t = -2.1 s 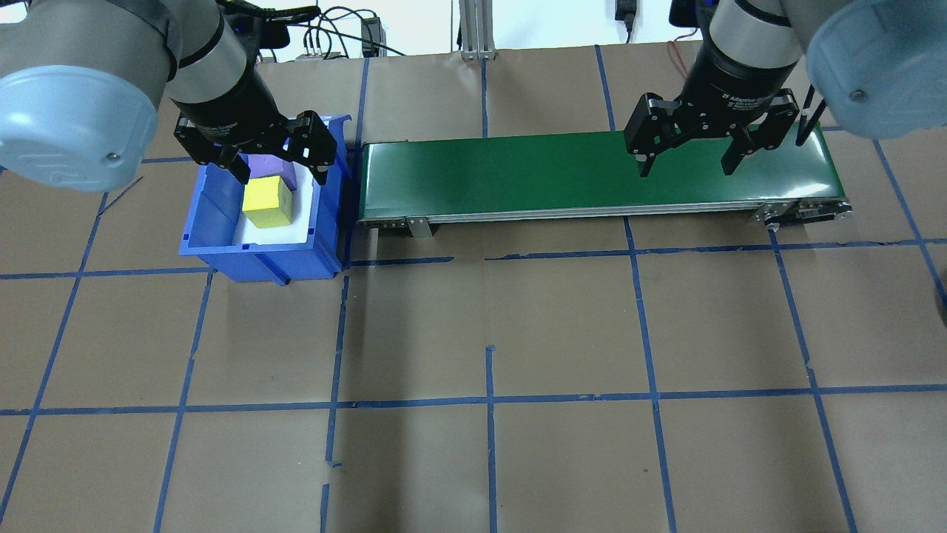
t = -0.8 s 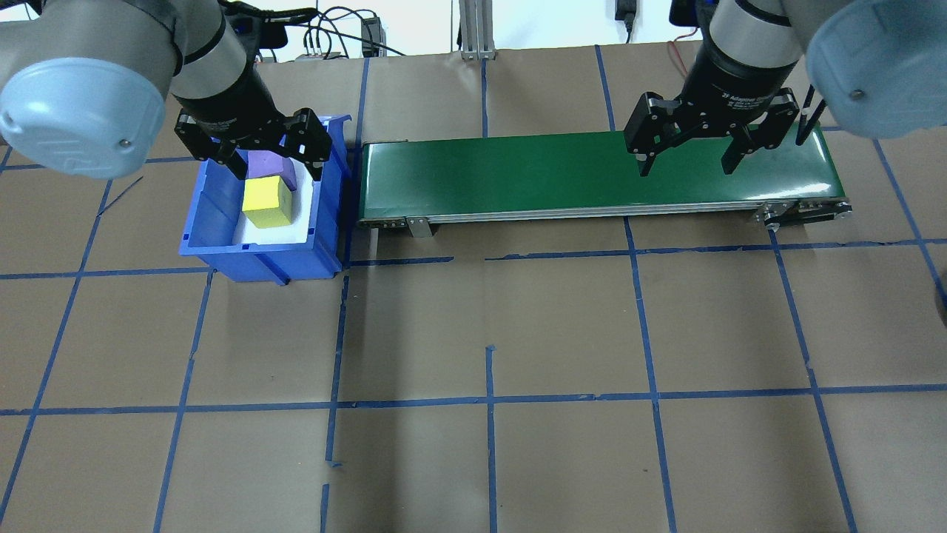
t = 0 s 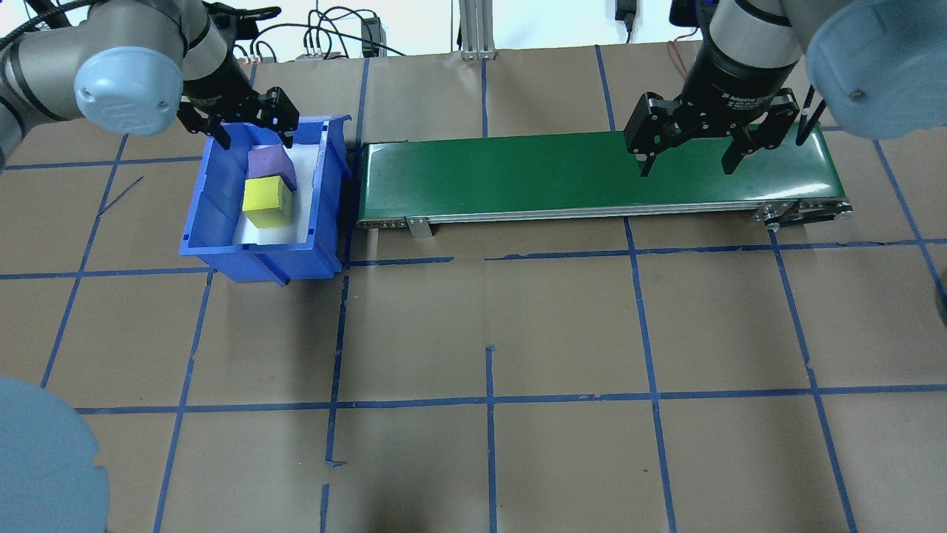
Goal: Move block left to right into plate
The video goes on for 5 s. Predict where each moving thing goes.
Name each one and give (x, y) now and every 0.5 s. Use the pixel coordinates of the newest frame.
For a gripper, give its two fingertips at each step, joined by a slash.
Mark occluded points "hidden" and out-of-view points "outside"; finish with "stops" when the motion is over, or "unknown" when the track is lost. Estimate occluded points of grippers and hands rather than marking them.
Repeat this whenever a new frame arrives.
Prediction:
yellow block: (268, 201) (268, 201) (268, 201) (268, 201) (268, 201) (271, 200) (264, 176) (281, 141) (355, 125) (387, 150) (394, 172)
robot's left gripper: (230, 143)/(288, 142) (240, 157)/(294, 157) (242, 171)/(295, 170) (238, 179)/(290, 179) (243, 189)/(292, 189) (266, 198)/(278, 198) (248, 163)/(260, 163) (266, 128)/(280, 128) (349, 119)/(364, 117) (376, 148)/(400, 145) (367, 166)/(416, 161)

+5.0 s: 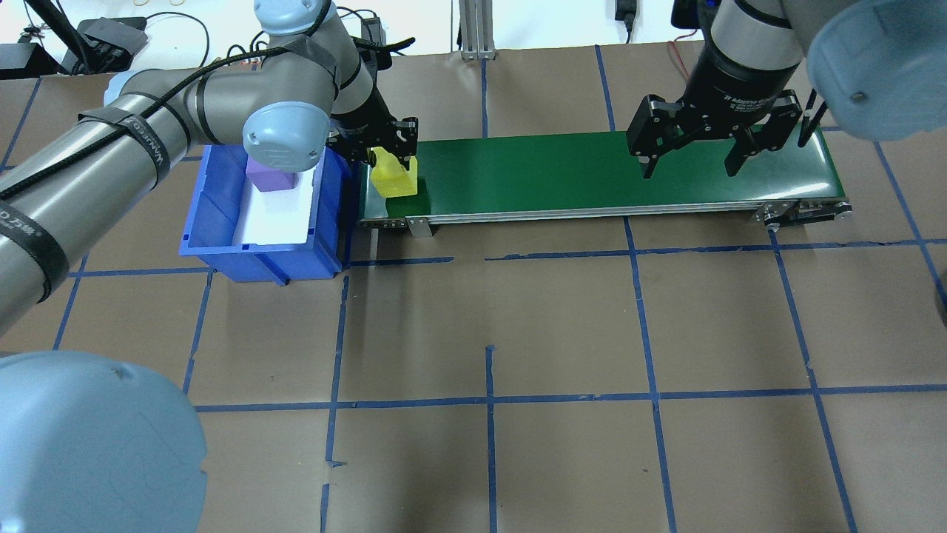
yellow block: (394, 172) (409, 171) (427, 170) (447, 169) (467, 169) (489, 167) (508, 167) (524, 166) (542, 166) (569, 164) (590, 163)
purple block: (271, 167) (271, 167) (271, 167) (271, 167) (271, 167) (271, 167) (271, 167) (271, 166) (268, 157) (318, 134) (403, 150)
robot's left gripper: (367, 166)/(416, 161) (358, 146)/(412, 141) (287, 118)/(343, 119) (243, 129)/(295, 131) (241, 147)/(290, 147) (245, 151)/(293, 151) (246, 152)/(294, 151) (265, 158)/(288, 156) (254, 138)/(275, 138) (307, 108)/(330, 105) (391, 141)/(423, 134)
robot's right gripper: (647, 170)/(726, 169) (648, 170)/(727, 168) (649, 170)/(728, 168) (649, 170)/(728, 169) (648, 170)/(727, 169) (648, 170)/(727, 169) (648, 171)/(728, 170) (649, 171)/(728, 170) (648, 171)/(728, 170) (656, 160)/(735, 161) (721, 141)/(802, 142)

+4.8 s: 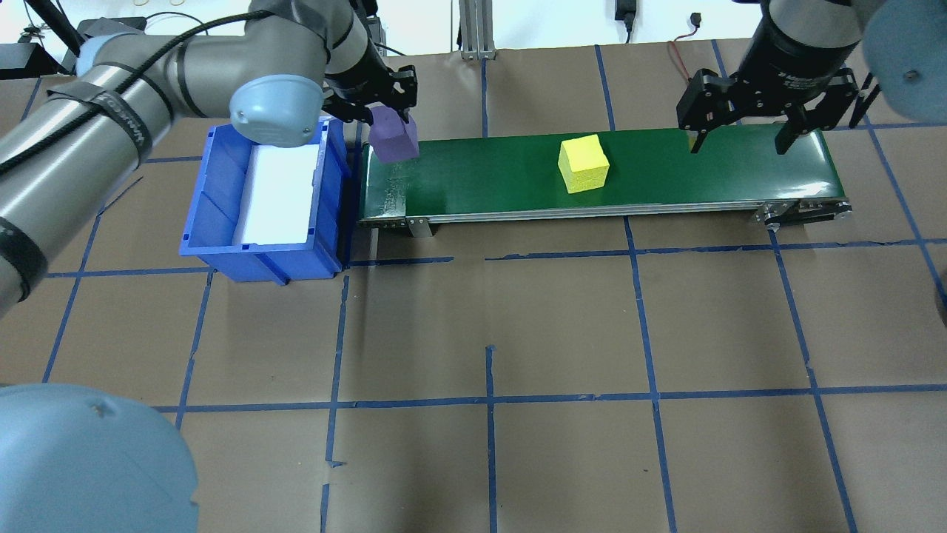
yellow block: (583, 163) (604, 163) (623, 162) (644, 160) (664, 160) (683, 159) (702, 158) (721, 157) (741, 156) (761, 156) (780, 162)
purple block: (392, 136) (421, 171) (434, 177) (453, 176) (472, 176) (491, 175) (510, 174) (529, 173) (549, 172) (570, 171) (590, 170)
robot's left gripper: (375, 124)/(402, 118) (391, 165)/(442, 154) (390, 162)/(442, 151) (373, 141)/(428, 134) (322, 128)/(380, 127) (301, 127)/(359, 128) (282, 162)/(344, 163) (269, 187)/(336, 188) (272, 194)/(339, 196) stops
robot's right gripper: (695, 146)/(775, 147) (773, 136)/(852, 136) (788, 132)/(858, 132) (805, 137)/(863, 134) (791, 125)/(841, 122) (765, 122)/(809, 125) (755, 122)/(798, 129) (749, 126)/(792, 133) (736, 126)/(778, 135) (734, 140)/(768, 144) (765, 165)/(778, 163)

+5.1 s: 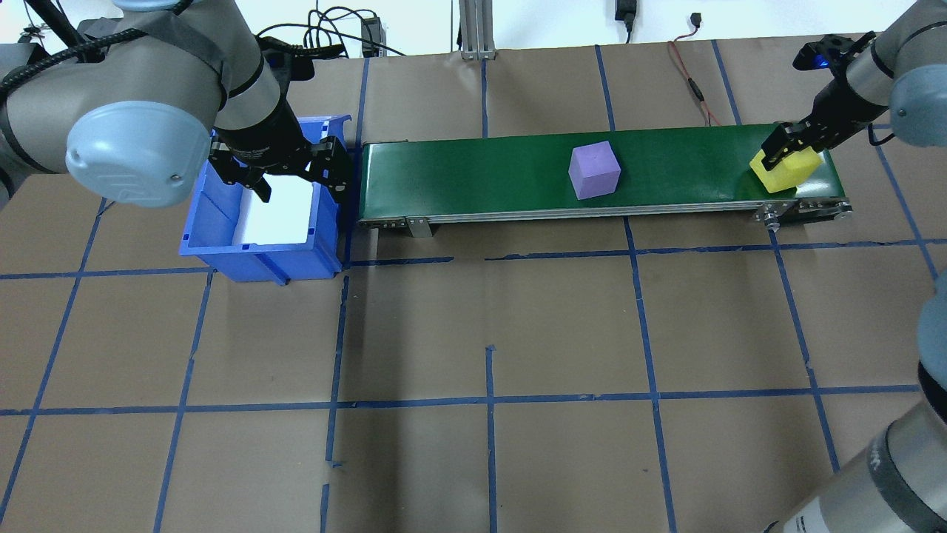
yellow block: (786, 164) (875, 200) hidden hidden hidden hidden hidden hidden hidden hidden hidden
purple block: (595, 170) (614, 169) (633, 168) (655, 167) (668, 166) (697, 164) (718, 164) (739, 163) (760, 163) (781, 162) (801, 160)
robot's right gripper: (772, 166)/(785, 164) (852, 197)/(868, 194) outside outside outside outside outside outside (857, 154)/(913, 160) (794, 128)/(840, 140) (775, 133)/(820, 144)

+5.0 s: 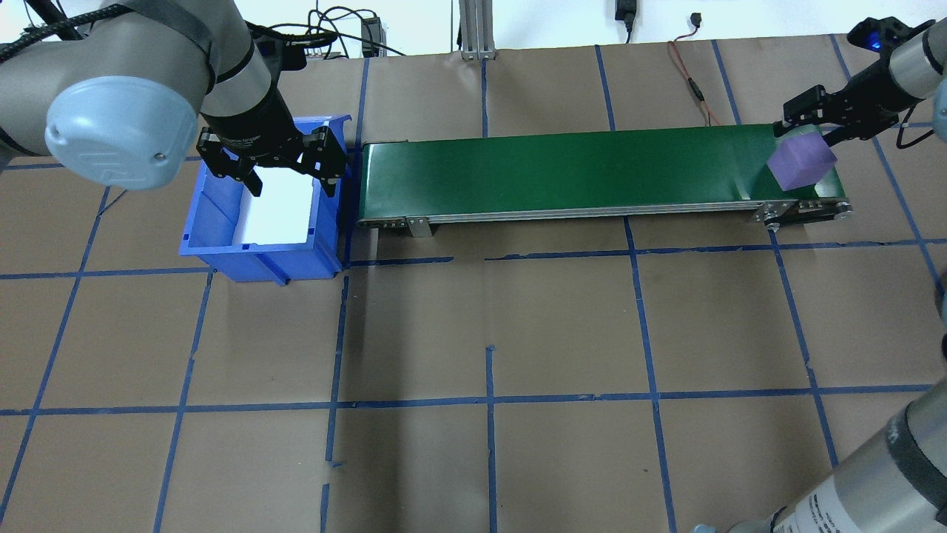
purple block: (800, 160) (807, 168) (817, 172) (855, 184) (934, 240) hidden hidden hidden hidden hidden hidden
robot's left gripper: (261, 190)/(330, 191) (262, 190)/(330, 191) (263, 191)/(331, 191) (263, 191)/(331, 192) (263, 191)/(331, 192) (263, 192)/(331, 193) (263, 191)/(331, 192) (263, 192)/(331, 192) (263, 192)/(331, 192) (262, 189)/(330, 190) (253, 170)/(324, 171)
robot's right gripper: (776, 132)/(822, 143) (770, 162)/(814, 166) (799, 175)/(816, 174) (833, 177)/(851, 174) (935, 243)/outside outside outside outside outside (895, 210)/outside (779, 153)/(857, 150)

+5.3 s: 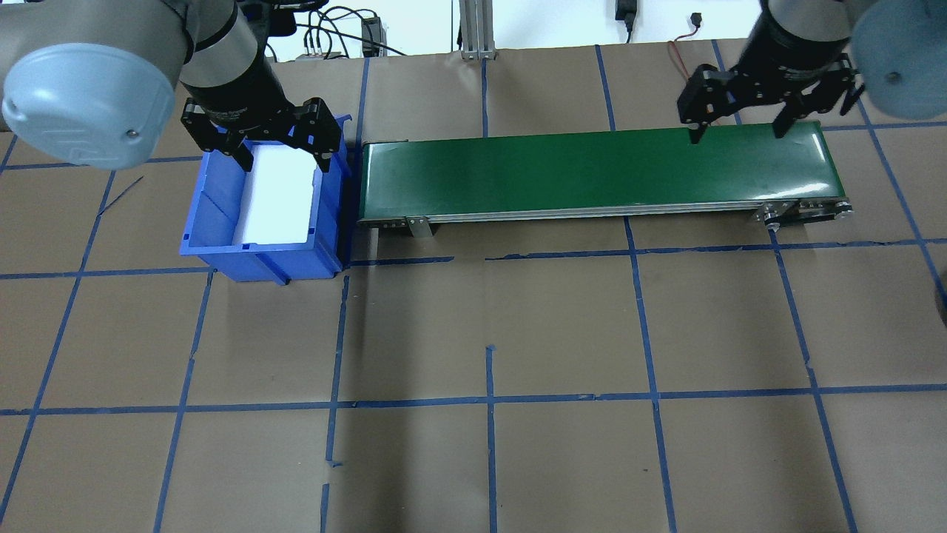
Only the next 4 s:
robot's right gripper: (694, 135)/(772, 130) (624, 129)/(700, 132) (629, 124)/(709, 130) (631, 128)/(710, 135) (633, 128)/(712, 135) (634, 127)/(714, 134) (632, 129)/(711, 136) (621, 135)/(699, 142) (615, 138)/(694, 144)

